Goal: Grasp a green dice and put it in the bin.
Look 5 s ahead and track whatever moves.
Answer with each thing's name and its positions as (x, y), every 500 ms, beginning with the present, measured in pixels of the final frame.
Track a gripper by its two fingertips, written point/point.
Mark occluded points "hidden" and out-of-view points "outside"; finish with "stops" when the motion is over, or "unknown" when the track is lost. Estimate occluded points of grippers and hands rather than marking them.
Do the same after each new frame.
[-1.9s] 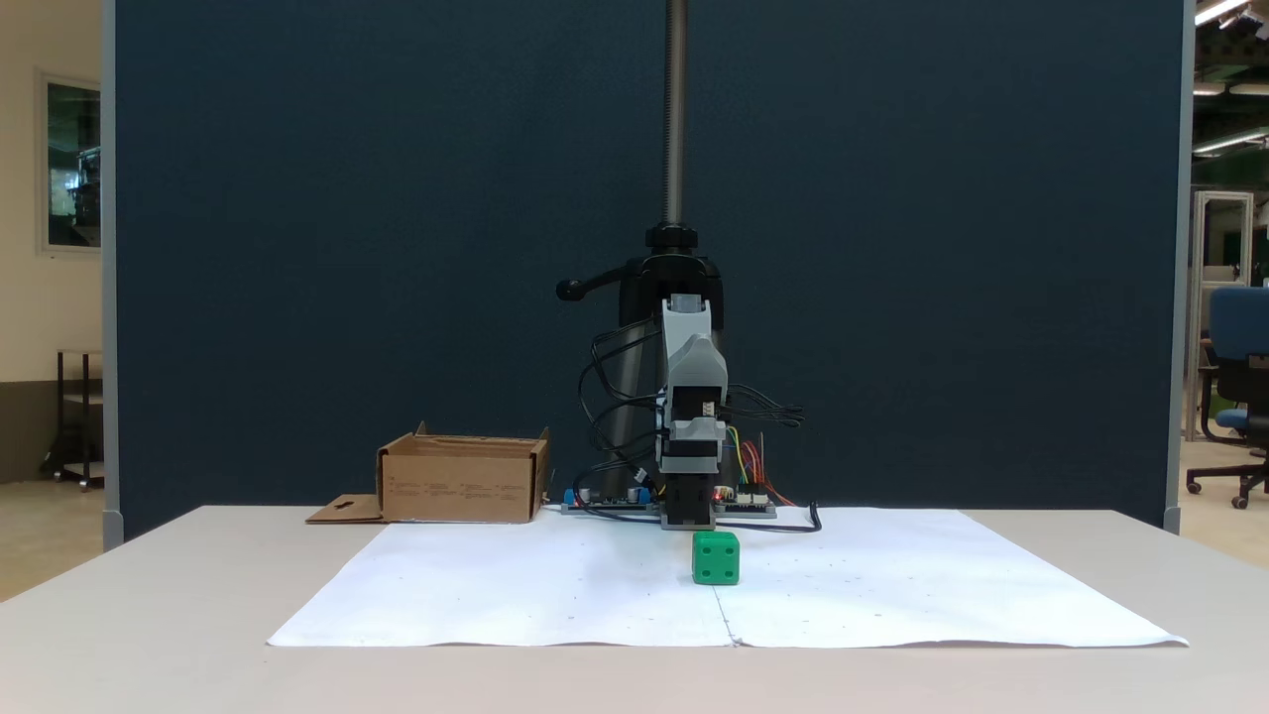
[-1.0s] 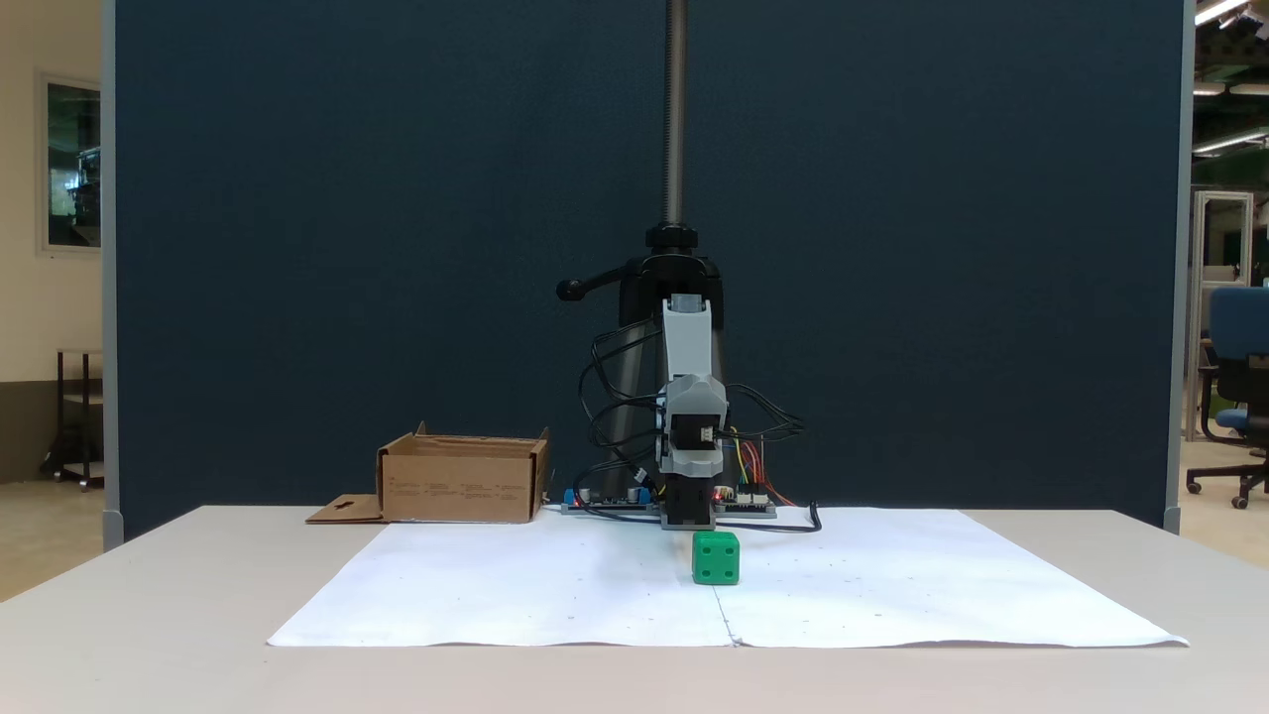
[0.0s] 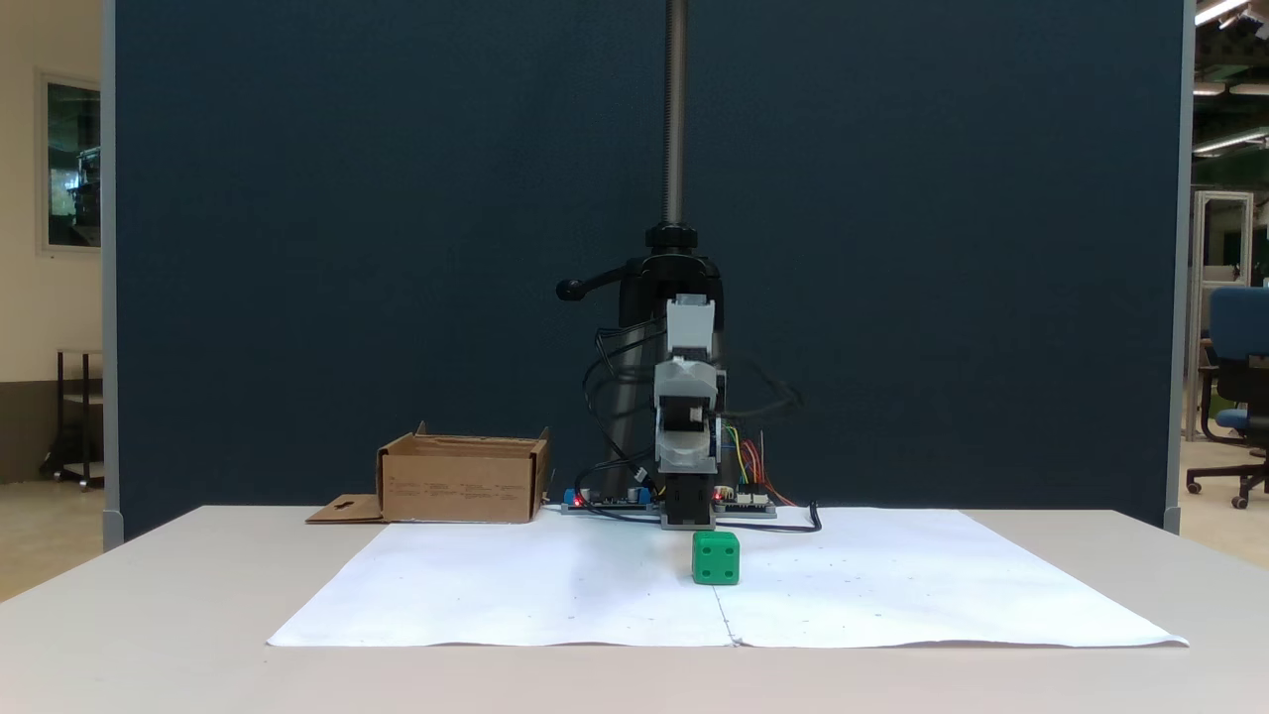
gripper: (688, 353)/(689, 416) (684, 377)/(686, 430) (701, 465)/(699, 477) (709, 502)/(705, 504) (714, 521)/(709, 517) (721, 545)/(718, 536) (725, 556)/(724, 546) (726, 574)/(725, 561) (725, 587)/(724, 571) (722, 597)/(722, 579) (717, 596)/(718, 582)

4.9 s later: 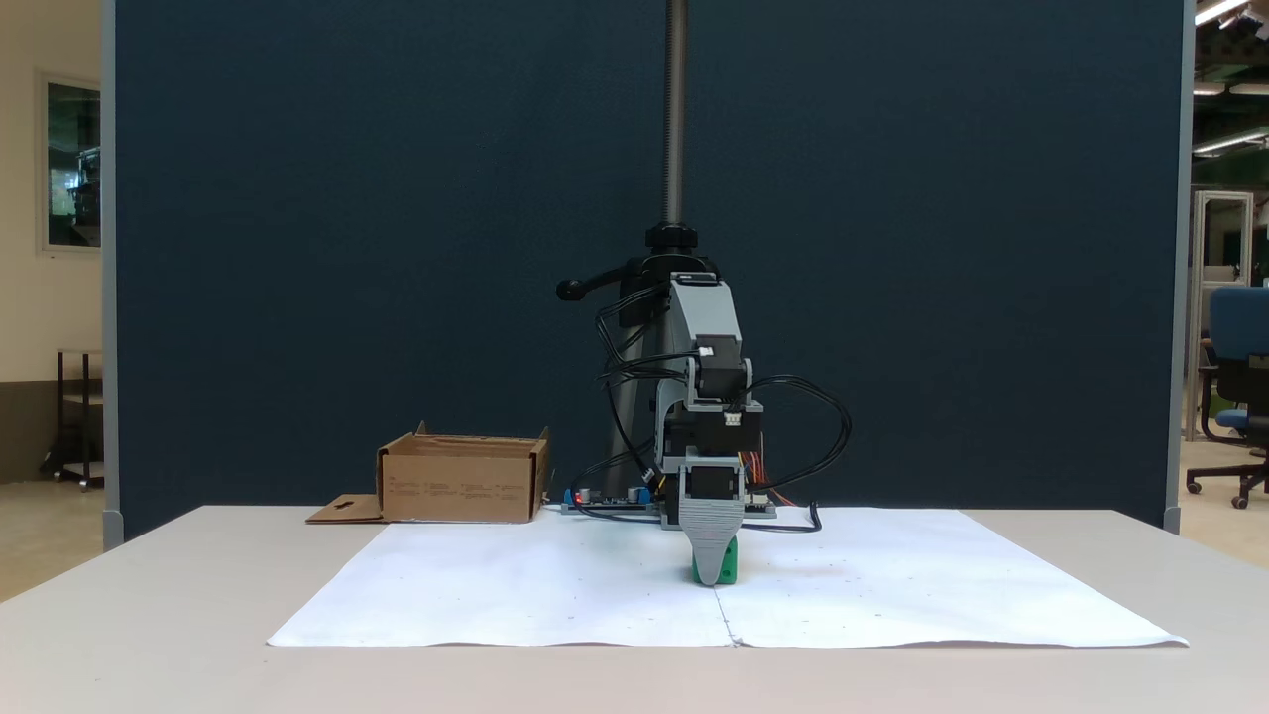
green dice: (714, 557) (714, 555) (684, 534) (561, 456) (424, 393) (438, 393) (438, 454) hidden hidden hidden hidden
gripper: (720, 596)/(720, 582) (715, 595)/(716, 585) (681, 571)/(688, 568) (516, 451)/(538, 469) (382, 368)/(400, 392) (406, 370)/(423, 391) (431, 390)/(459, 412) (420, 383)/(454, 411) (376, 280)/(396, 335) (545, 242)/(557, 315) (683, 284)/(685, 358)

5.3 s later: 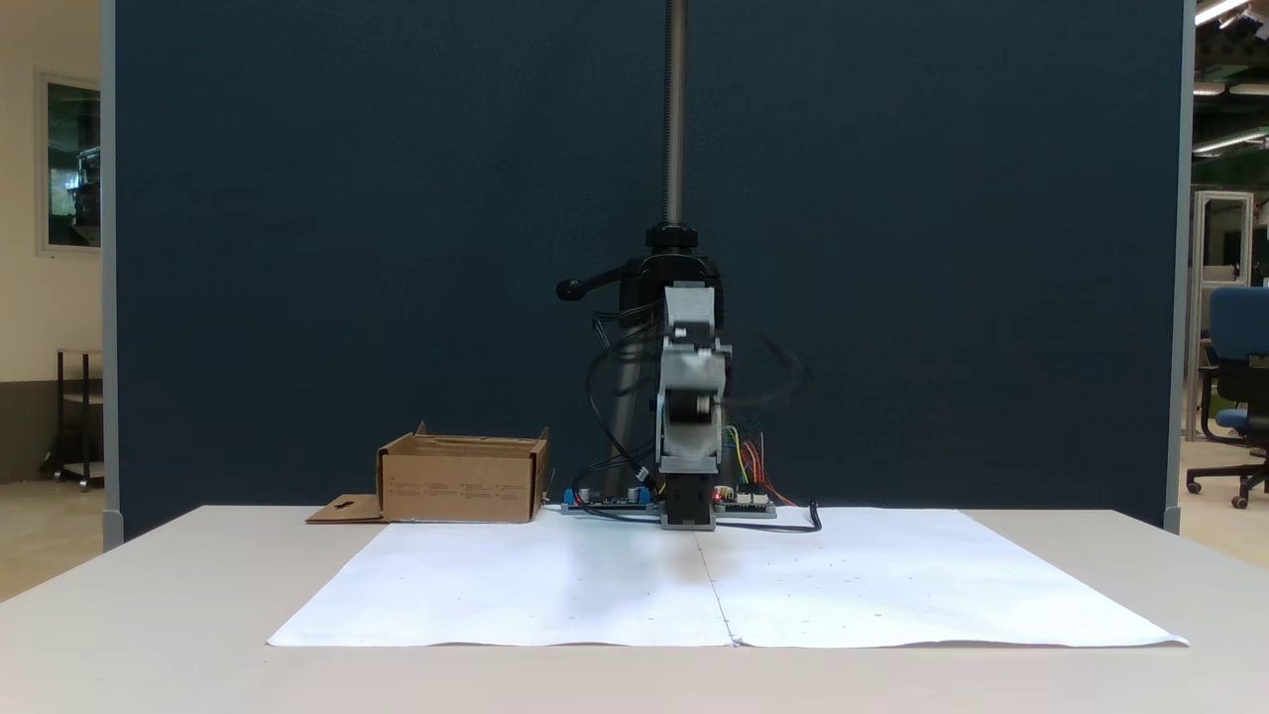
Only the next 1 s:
gripper: (698, 354)/(698, 423) (704, 394)/(704, 459) (704, 336)/(706, 400)

